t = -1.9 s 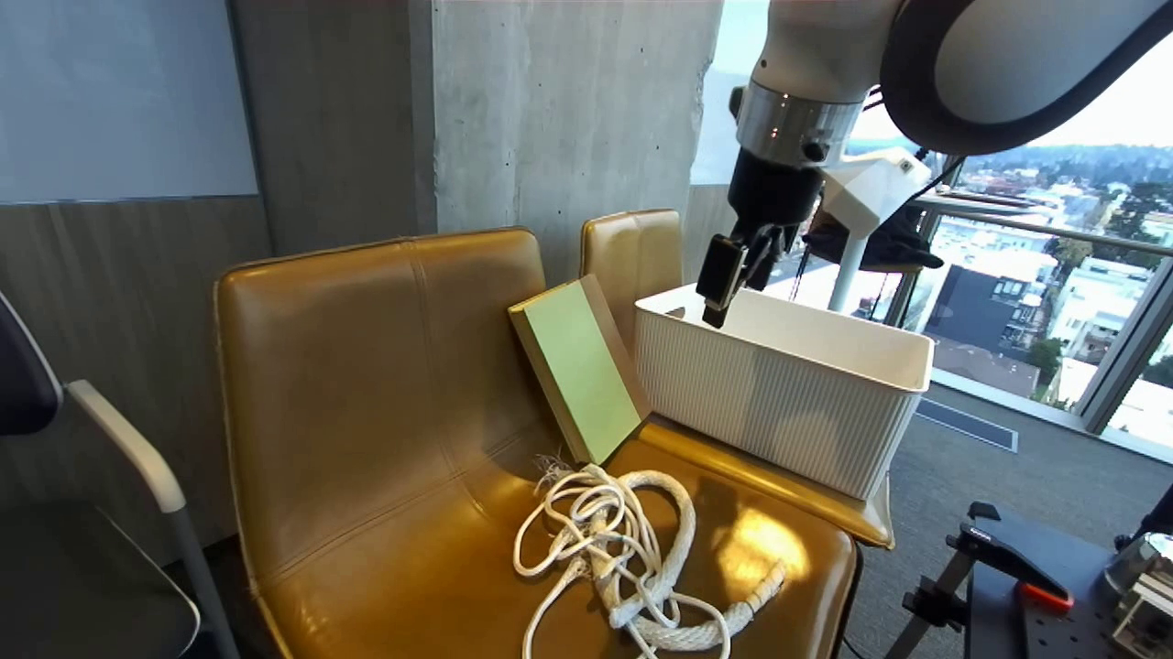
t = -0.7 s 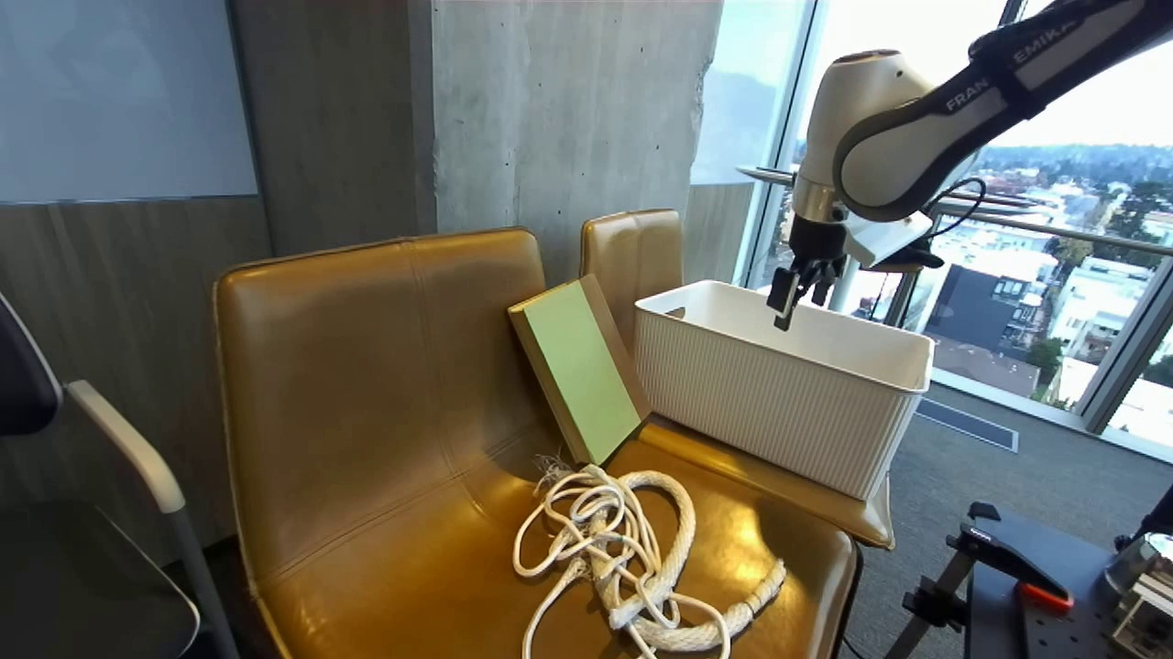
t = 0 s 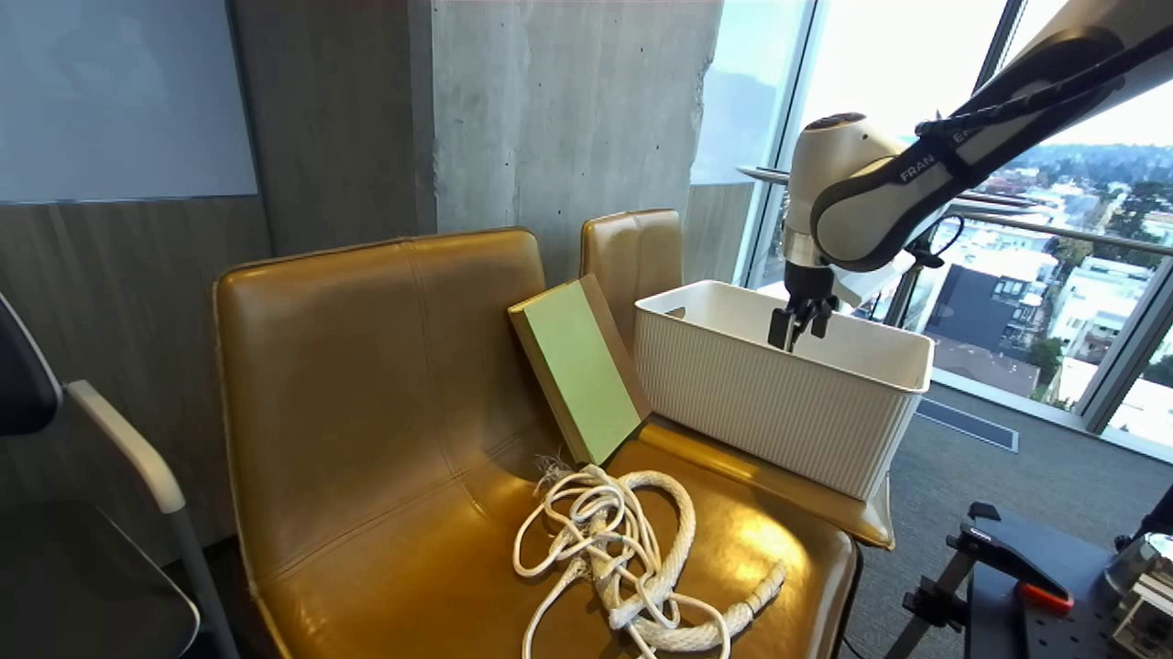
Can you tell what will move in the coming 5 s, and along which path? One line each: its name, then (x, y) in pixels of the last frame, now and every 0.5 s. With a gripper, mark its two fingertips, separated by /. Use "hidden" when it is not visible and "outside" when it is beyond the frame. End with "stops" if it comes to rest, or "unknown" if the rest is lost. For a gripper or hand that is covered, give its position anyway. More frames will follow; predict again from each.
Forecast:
thick white rope: hidden hidden hidden hidden hidden hidden hidden hidden (778, 316) (754, 259) (729, 201)
gripper: (817, 336)/(786, 361) (812, 338)/(781, 362) (771, 347)/(735, 366) (733, 369)/(697, 386) (741, 380)/(705, 398) (739, 404)/(722, 412) (741, 405)/(737, 407) (732, 360)/(728, 362) (749, 265)/(744, 266) (766, 182)/(761, 184) (710, 71)/(706, 74)

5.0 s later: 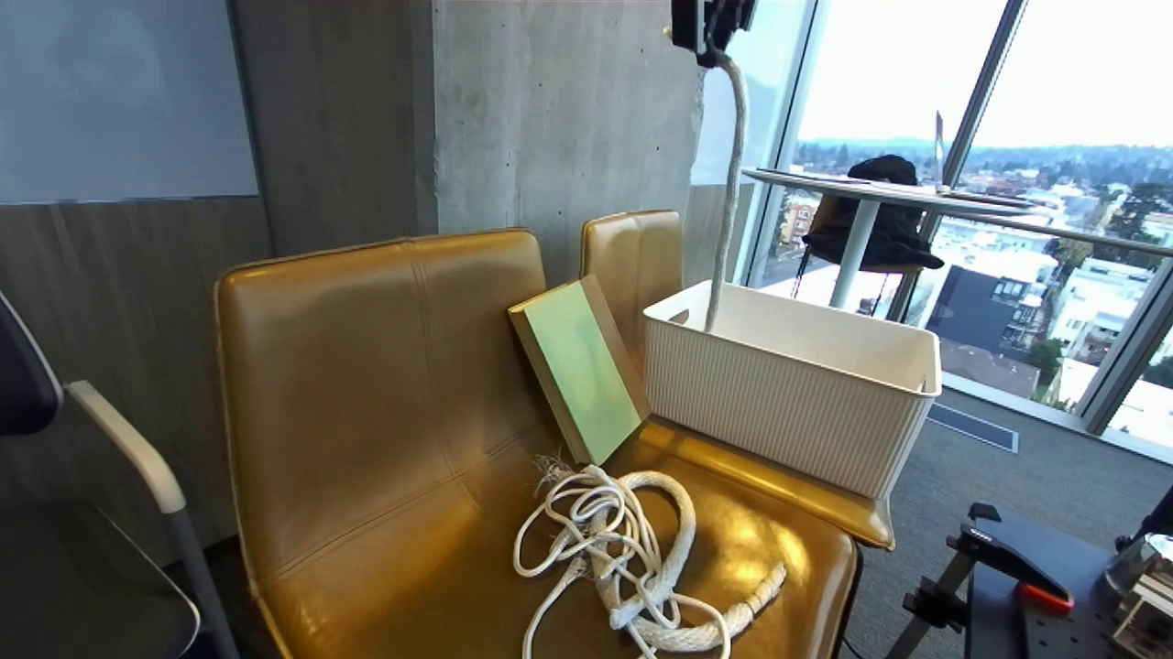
thick white rope: (729, 201) (685, 174) (638, 261) (590, 356) (680, 458) (738, 490) (781, 526) (752, 546) (709, 557) (674, 566) (674, 566)
gripper: (710, 71)/(706, 74) outside outside (539, 38)/(527, 45) (617, 185)/(608, 190) (664, 307)/(657, 314) (671, 390)/(664, 398) (619, 434)/(611, 442) (614, 407)/(608, 414) (606, 451)/(585, 483) (630, 373)/(582, 426)

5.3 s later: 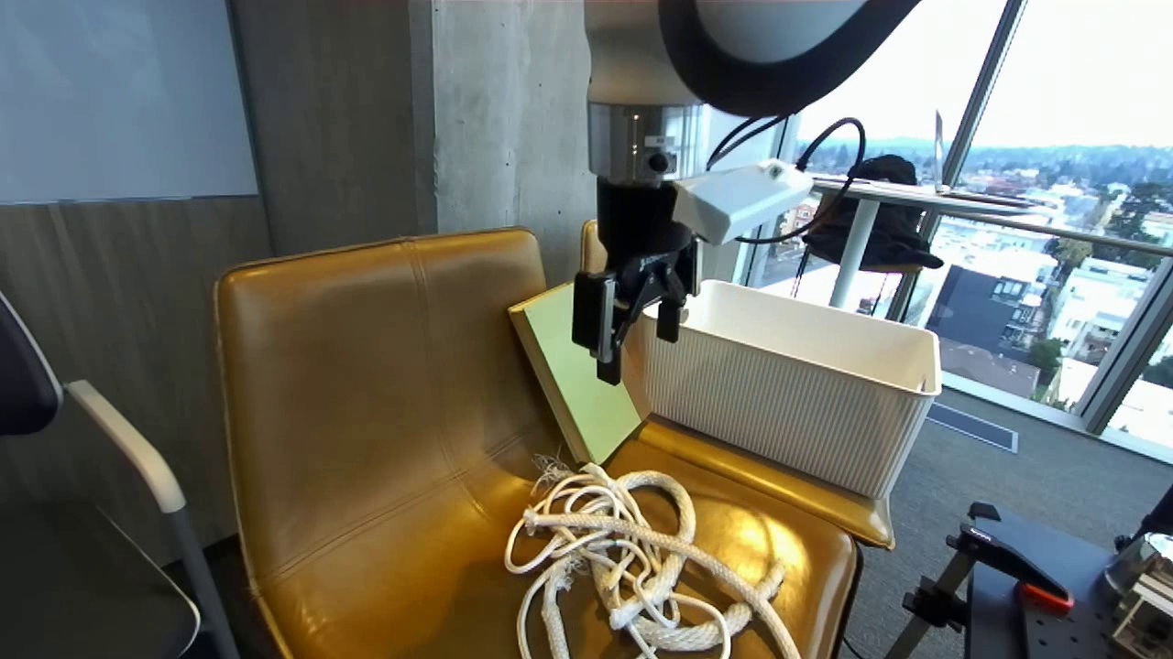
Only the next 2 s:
gripper: (664, 340)/(612, 379) (705, 298)/(648, 324) (755, 285)/(701, 311) stops

